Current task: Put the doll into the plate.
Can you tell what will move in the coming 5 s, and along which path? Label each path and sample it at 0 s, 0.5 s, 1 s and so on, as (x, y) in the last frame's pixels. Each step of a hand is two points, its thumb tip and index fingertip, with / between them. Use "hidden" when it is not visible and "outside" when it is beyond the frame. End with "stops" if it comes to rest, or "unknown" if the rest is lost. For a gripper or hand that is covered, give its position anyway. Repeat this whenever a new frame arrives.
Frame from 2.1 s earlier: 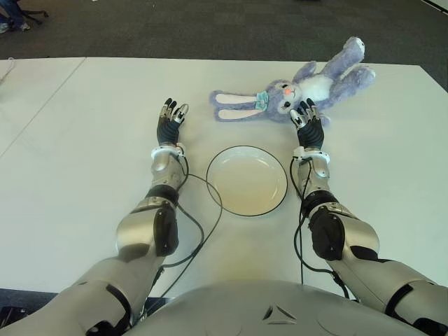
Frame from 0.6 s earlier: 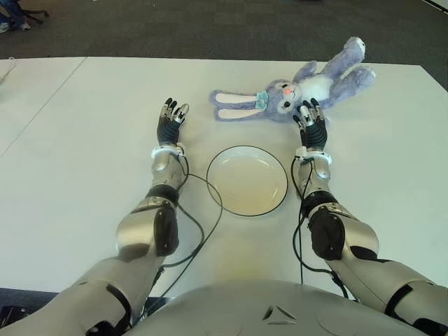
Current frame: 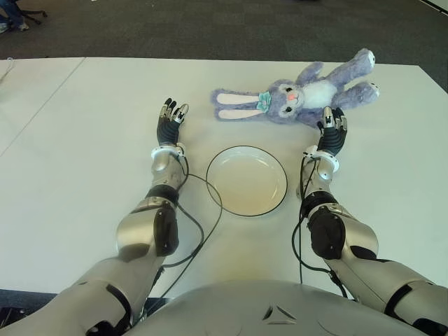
right robot hand: (327, 108)/(334, 110) (337, 110)/(346, 116) (341, 111)/(351, 119) (341, 111)/(351, 119) (338, 110)/(348, 118) (333, 108)/(343, 115) (335, 105)/(343, 113) (338, 102)/(344, 112) (348, 93)/(355, 105) (379, 74)/(392, 86) (416, 55)/(428, 68)

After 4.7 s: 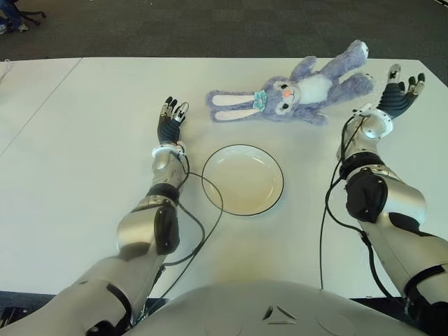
right robot hand: (396, 65)/(412, 77) (429, 48)/(438, 62) outside (391, 45)/(445, 15) (379, 66)/(418, 32) (362, 100)/(380, 60) (356, 120)/(364, 84) (353, 123)/(356, 90) (354, 122)/(356, 89) (358, 120)/(358, 87) (347, 109)/(346, 78)

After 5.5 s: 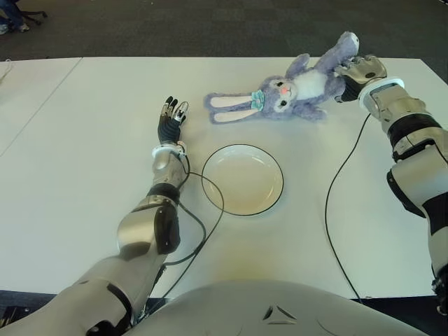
purple plush bunny doll: (292, 90) (291, 90) (291, 90) (293, 90) (295, 91) (295, 92) (297, 94) (299, 97) (301, 99) (304, 99) (307, 98)
right robot hand: (336, 99)/(335, 69) (331, 101)/(329, 71) (331, 102)/(329, 71) (333, 94)/(330, 71) (333, 79)/(333, 66) (329, 66)/(331, 55) (325, 62)/(327, 48) (319, 75)/(323, 55) (309, 97)/(317, 71) (312, 106)/(318, 85) (318, 108)/(323, 85)

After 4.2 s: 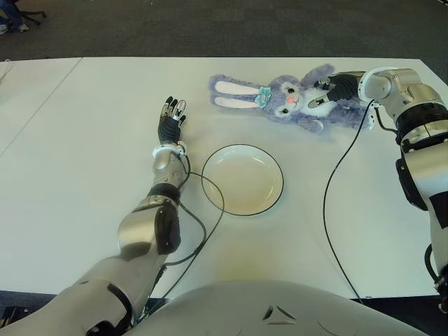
purple plush bunny doll: (302, 99) (305, 99) (308, 98) (311, 97) (313, 98) stops
right robot hand: (309, 105)/(315, 85) (315, 107)/(320, 85) (321, 108)/(325, 86) (327, 110)/(330, 86) (345, 90)/(356, 58) (364, 69)/(381, 30) (366, 70)/(385, 31) (370, 70)/(389, 32) (362, 75)/(377, 38) (346, 82)/(355, 50) (341, 79)/(348, 49)

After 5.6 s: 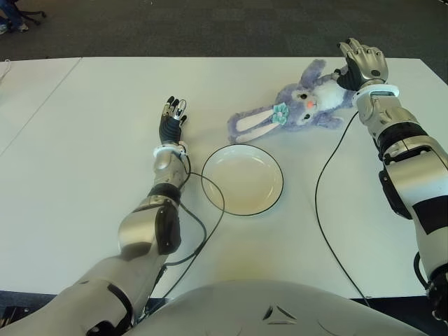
purple plush bunny doll: (317, 99) (320, 102) (317, 105) (303, 113) (291, 122) (284, 137) (281, 139) (281, 139) (281, 139) (280, 139) (278, 138)
white plate with dark rim: (243, 180) (243, 180) (242, 180) (242, 180) (241, 181) (236, 188) (232, 191) stops
right robot hand: (335, 72)/(339, 45) (330, 86)/(338, 57) (323, 123)/(333, 90) (317, 129)/(319, 96) (313, 138)/(307, 106) (314, 166)/(304, 129) (317, 194)/(301, 155) (318, 192)/(305, 152) (320, 190)/(309, 148) (319, 170)/(313, 129) (317, 149)/(318, 102)

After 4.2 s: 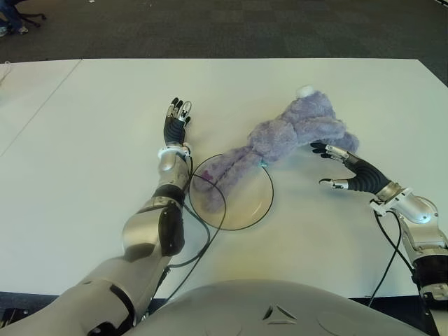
right robot hand: (319, 182)/(311, 145) (318, 161)/(315, 118) (317, 141)/(320, 92) (316, 120)/(324, 65) (316, 118)/(324, 67) (314, 115)/(320, 76) (314, 114)/(319, 86) (318, 119)/(324, 93) (330, 118)/(330, 94) (337, 111)/(338, 89) (332, 114)/(336, 92)

